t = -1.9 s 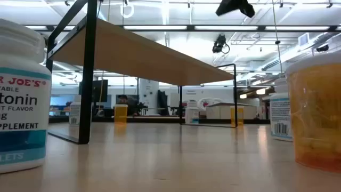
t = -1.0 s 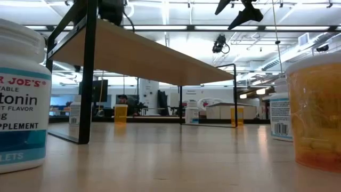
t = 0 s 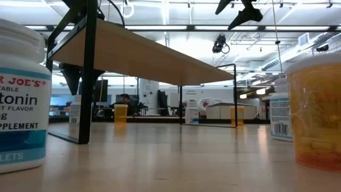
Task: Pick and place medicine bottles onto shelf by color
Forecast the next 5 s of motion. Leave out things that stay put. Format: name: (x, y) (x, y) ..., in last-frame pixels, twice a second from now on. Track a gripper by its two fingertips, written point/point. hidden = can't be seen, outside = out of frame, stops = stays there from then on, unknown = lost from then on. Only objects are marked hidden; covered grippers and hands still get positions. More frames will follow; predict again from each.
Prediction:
white bottle with teal label: (78, 110) (78, 110) (78, 110) (77, 110) (79, 105) hidden (103, 21) (101, 24) (97, 29) (93, 34) (93, 34)
robot's left gripper: (74, 94)/(88, 95) (78, 95)/(91, 96) (75, 100)/(88, 102) (77, 100)/(85, 101) (76, 95)/(82, 96) (96, 55)/(102, 52) (103, 22)/(109, 14) (99, 19)/(102, 10) (92, 28)/(93, 19) (92, 29)/(93, 15) (114, 3)/outside
robot's right gripper: (216, 15)/(228, 29) (216, 15)/(228, 30) (216, 15)/(228, 30) (216, 15)/(228, 30) (216, 15)/(228, 30) (216, 15)/(228, 30) (216, 15)/(228, 30) (217, 15)/(228, 30) (223, 20)/(235, 33) (223, 16)/(234, 31) outside/(252, 19)

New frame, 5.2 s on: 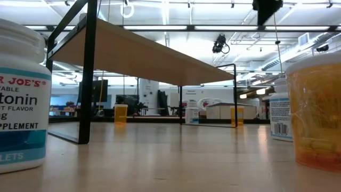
white bottle with teal label: (287, 110) (287, 110) (287, 110) (287, 110) (279, 99) (260, 72) (243, 51) (233, 54) (223, 58) (216, 60) (215, 60)
robot's right gripper: (270, 5)/(261, 27) (304, 36)/(278, 60) (298, 71)/(273, 85) (303, 88)/(277, 97) (295, 89)/(275, 96) (287, 80)/(275, 87) (229, 34)/(229, 40) (216, 45)/(220, 50) (211, 48)/(215, 52) (210, 53)/(216, 57) (205, 35)/(213, 43)

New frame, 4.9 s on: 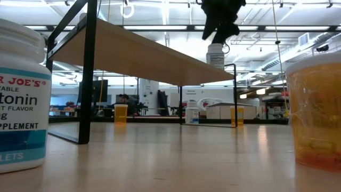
orange pill bottle: (329, 113) (329, 113) (329, 113) (329, 113) (330, 113) (330, 113) (330, 113) (328, 104) (295, 51) (228, 12) hidden
robot's right gripper: (204, 40)/(211, 47) outside/(217, 17) outside outside outside/(293, 58) (335, 71)/(286, 86) outside/(303, 106) outside/(312, 106) (317, 33)/(288, 62) outside outside

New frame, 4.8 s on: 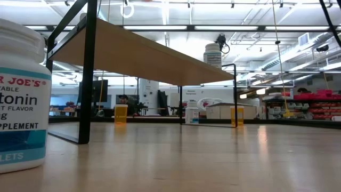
orange pill bottle: hidden (172, 30) (192, 41) (194, 41) (190, 40) (189, 44) (190, 49) stops
robot's right gripper: outside (169, 21)/(176, 32) (193, 41)/(198, 46) (191, 36)/(197, 43) (184, 32)/(192, 39) (190, 45)/(197, 52) (186, 42)/(198, 52) (183, 9)/(196, 27) outside outside outside

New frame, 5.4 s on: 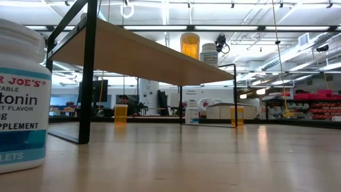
white melatonin bottle: (9, 98) (9, 98) (9, 98) (9, 98) (10, 98) (6, 86) hidden hidden hidden hidden (161, 4)
robot's left gripper: outside (43, 30)/(85, 6) (7, 50)/(37, 24) (12, 71)/(32, 49) (18, 69)/(33, 49) outside/(8, 43) outside outside outside outside outside

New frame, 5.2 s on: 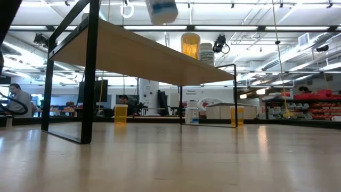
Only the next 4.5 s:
white melatonin bottle: (161, 4) (163, 29) (156, 47) (164, 52) (169, 56) (171, 58) (173, 59) (175, 60) stops
robot's left gripper: outside (159, 25)/(160, 18) (155, 49)/(156, 46) (165, 52)/(167, 49) (168, 55)/(170, 52) (170, 56)/(172, 53) (173, 56)/(176, 52) (162, 48)/(167, 44) (150, 18)/(158, 7) outside

